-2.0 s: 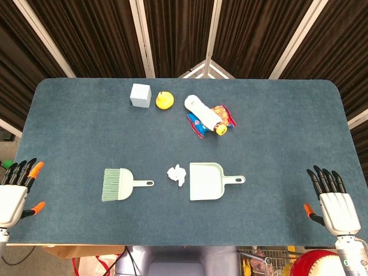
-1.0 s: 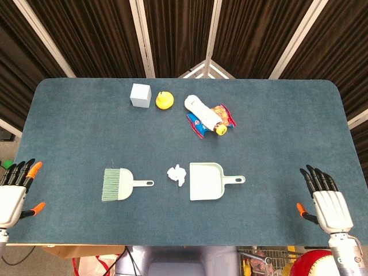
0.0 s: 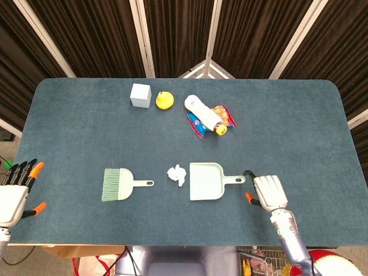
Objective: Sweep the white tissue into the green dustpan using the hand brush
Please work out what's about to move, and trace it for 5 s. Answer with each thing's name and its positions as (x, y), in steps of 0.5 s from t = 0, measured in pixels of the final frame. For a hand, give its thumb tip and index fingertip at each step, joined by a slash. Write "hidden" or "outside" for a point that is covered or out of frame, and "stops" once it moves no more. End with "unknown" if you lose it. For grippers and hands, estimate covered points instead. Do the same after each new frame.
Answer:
green hand brush: (124, 184) (124, 184) (124, 184) (124, 184) (124, 184) (124, 184) (124, 184) (124, 184) (125, 183) (134, 179) (158, 176)
left robot hand: (45, 204)/(43, 163) (47, 203)/(44, 163) (47, 202)/(45, 162) (57, 198)/(57, 157) (97, 183)/(104, 158) (127, 185)/(130, 172) (137, 188)/(140, 175) (137, 188)/(140, 176) (141, 187)/(143, 177) (148, 182)/(150, 174) (167, 180)/(170, 172)
right robot hand: (247, 193)/(244, 174) (237, 190)/(234, 171) (233, 188)/(232, 177) (234, 185)/(233, 174) (236, 183)/(234, 173) (239, 182)/(236, 171) (240, 182)/(237, 171) (240, 183)/(237, 172) (240, 182)/(237, 171) (236, 183)/(233, 172) (236, 178)/(232, 167)

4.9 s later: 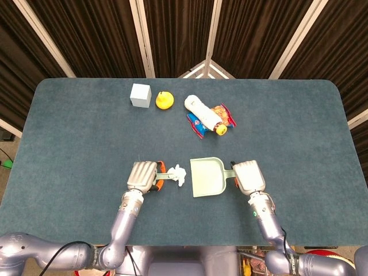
green hand brush: (152, 177) (183, 172) (216, 163) (198, 159) (189, 171) (195, 178) (207, 178) (212, 177) (212, 178) (214, 173) (192, 154)
green dustpan: (214, 176) (214, 171) (214, 174) (215, 177) (213, 181) stops
crumpled white tissue: (177, 175) hidden (206, 183) (201, 183) (200, 185) (205, 187) (211, 186) (214, 185) (214, 186) (216, 186) (212, 186)
left robot hand: (162, 181)/(164, 172) (191, 177)/(193, 168) (223, 167)/(226, 158) (207, 164)/(210, 155) (195, 175)/(199, 166) (202, 183)/(205, 173) (215, 183)/(218, 174) (219, 182)/(221, 173) (219, 182)/(221, 173) (220, 178)/(223, 169) (198, 161)/(201, 151)
right robot hand: (236, 179)/(232, 167) (235, 175)/(232, 163) (236, 178)/(233, 165) (237, 181)/(234, 168) (235, 183)/(231, 171) (234, 184)/(230, 172) (233, 185)/(229, 172) (232, 185)/(229, 172) (233, 186)/(229, 173) stops

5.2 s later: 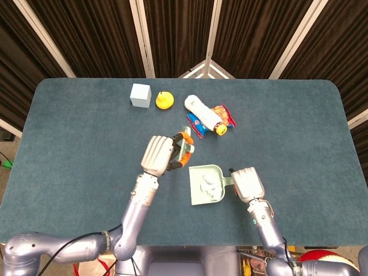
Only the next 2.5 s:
green hand brush: (183, 146) (152, 133) (103, 141) (78, 168) (80, 189) (84, 191)
left robot hand: (189, 154)/(192, 143) (157, 141)/(160, 131) (103, 143)/(106, 133) (102, 155)/(106, 136) (113, 175)/(119, 136) (99, 189)/(104, 148)
right robot hand: (235, 187)/(231, 172) (235, 188)/(226, 159) (235, 189)/(226, 159) (234, 189)/(225, 160) (244, 189)/(237, 158) (256, 190)/(251, 158)

